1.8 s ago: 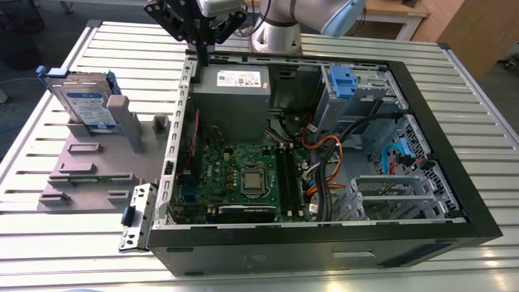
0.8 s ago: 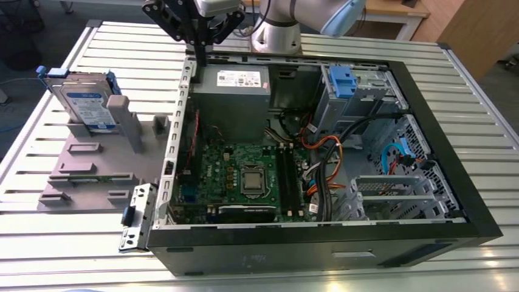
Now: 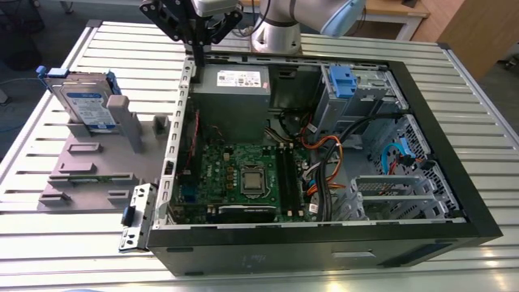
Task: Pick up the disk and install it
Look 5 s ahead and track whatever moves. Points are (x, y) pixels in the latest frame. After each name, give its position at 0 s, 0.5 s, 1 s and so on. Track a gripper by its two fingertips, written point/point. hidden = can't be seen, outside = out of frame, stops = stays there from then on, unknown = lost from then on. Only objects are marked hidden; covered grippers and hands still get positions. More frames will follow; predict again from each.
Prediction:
gripper: (203, 63)/(203, 63) (202, 63)/(202, 63) (201, 63)/(201, 63) (200, 63)/(200, 63) (199, 63)/(199, 63) (198, 63)/(198, 63) (197, 63)/(197, 63) (196, 63)/(195, 63) stops

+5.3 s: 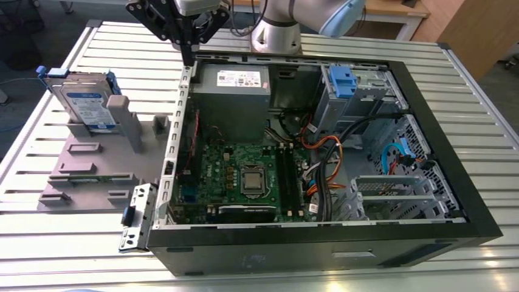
gripper: (192, 63)/(192, 63) (191, 63)/(191, 63) (191, 63)/(190, 63) (190, 63)/(189, 63) (188, 63)/(188, 63) (187, 63)/(186, 63) (185, 63)/(185, 63) (184, 63)/(184, 63) (183, 63)/(182, 63) stops

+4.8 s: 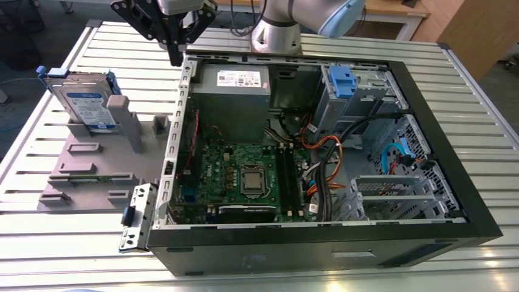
gripper: (180, 63)/(179, 63) (177, 64)/(177, 64) (176, 64)/(176, 64) (175, 64)/(174, 64) (174, 64)/(174, 64) (173, 64)/(172, 63) (171, 63)/(171, 63) stops

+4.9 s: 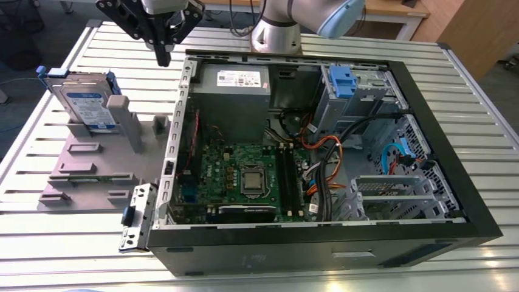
gripper: (168, 63)/(167, 63) (157, 63)/(157, 63) (145, 63)/(145, 63) (139, 63)/(139, 63) (138, 63)/(138, 63) (137, 63)/(136, 63) (135, 63)/(135, 63) (134, 64)/(134, 64) stops

